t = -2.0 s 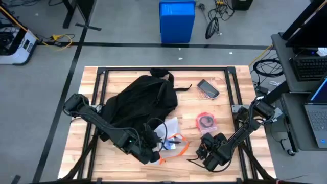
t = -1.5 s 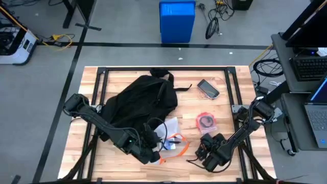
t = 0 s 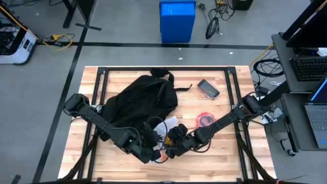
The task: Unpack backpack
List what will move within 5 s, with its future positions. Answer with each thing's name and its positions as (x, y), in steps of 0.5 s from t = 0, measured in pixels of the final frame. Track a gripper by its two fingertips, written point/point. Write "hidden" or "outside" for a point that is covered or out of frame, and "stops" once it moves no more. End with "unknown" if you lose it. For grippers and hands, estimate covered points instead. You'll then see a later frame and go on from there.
clear bag with coiled black cable: (207, 124) (207, 124) (207, 124) (207, 124) (207, 124) (207, 124) (207, 124) (205, 128) (198, 140) (190, 140) (181, 140)
right gripper: (170, 143)/(173, 140) (168, 143)/(170, 137) (183, 144)/(185, 133) (205, 138)/(210, 130) (204, 135)/(210, 130) (203, 133)/(209, 129) (203, 130)/(206, 129) (202, 133)/(204, 131) (197, 141)/(199, 140) (189, 141)/(190, 140) (180, 141)/(182, 140)

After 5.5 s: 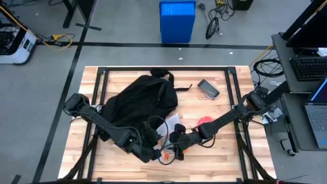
round pink-red case: (207, 126) (207, 126) (207, 126) (207, 126) (207, 127) (207, 127) (207, 127) (206, 127) (206, 127) (205, 131) (200, 142)
right gripper: (171, 142)/(173, 140) (183, 140)/(185, 136) (194, 139)/(197, 133) (199, 136)/(204, 130) (199, 132)/(207, 127) (200, 130)/(209, 126) (201, 131)/(209, 127) (202, 131)/(209, 127) (203, 130)/(207, 128) (203, 133)/(206, 131) (198, 142)/(201, 140)

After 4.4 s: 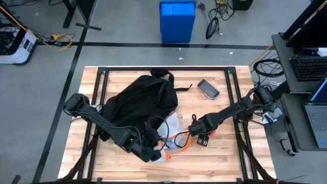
round pink-red case: (206, 128) (201, 140) (191, 148) (177, 147) (172, 140) (171, 137) (172, 136) (174, 136) (175, 136) stops
right gripper: (204, 131)/(207, 129) (199, 140)/(202, 139) (191, 147)/(194, 145) (178, 145)/(181, 142) (172, 138)/(175, 136) (171, 136)/(174, 133) (170, 139)/(175, 136) (170, 145)/(176, 141) (170, 151)/(177, 147) (170, 153)/(178, 149) (169, 154)/(177, 150)

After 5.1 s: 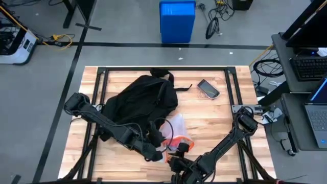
left gripper: (166, 138)/(164, 140) (166, 138)/(164, 140) (166, 138)/(164, 140) (166, 138)/(164, 140) (166, 138)/(164, 140) (166, 139)/(164, 141) (165, 143)/(164, 145) (163, 150)/(162, 152) (160, 155)/(159, 160) (160, 154)/(161, 169) (163, 158)/(164, 172)

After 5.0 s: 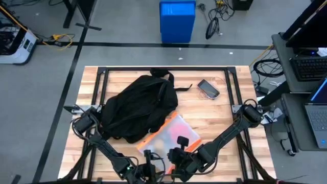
left gripper: (163, 158)/(164, 172) (160, 170)/(157, 182) (162, 162)/(161, 173) (166, 161)/(163, 170) (168, 159)/(167, 162) (168, 157)/(167, 159) (168, 157)/(167, 159) (168, 157)/(167, 159) (168, 156)/(167, 158) (168, 156)/(167, 159) (169, 159)/(168, 163)
right gripper: (168, 155)/(172, 149) (177, 172)/(181, 164) (175, 170)/(177, 165) (176, 168)/(177, 163) (177, 168)/(178, 163) (179, 170)/(182, 163) (177, 167)/(180, 161) (175, 163)/(177, 159) stops

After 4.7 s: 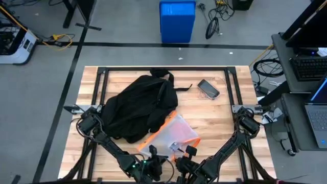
left gripper: (168, 156)/(167, 159) (170, 160)/(169, 166) (172, 162)/(171, 168) (172, 162)/(172, 167) (172, 162)/(172, 165) (172, 162)/(172, 164) stops
right gripper: (175, 161)/(176, 159) (175, 161)/(176, 159) (175, 162)/(176, 159) (175, 162)/(176, 159) (175, 162)/(176, 159) (175, 162)/(176, 159) (174, 163)/(177, 158) (172, 163)/(177, 154) (172, 162)/(178, 149) stops

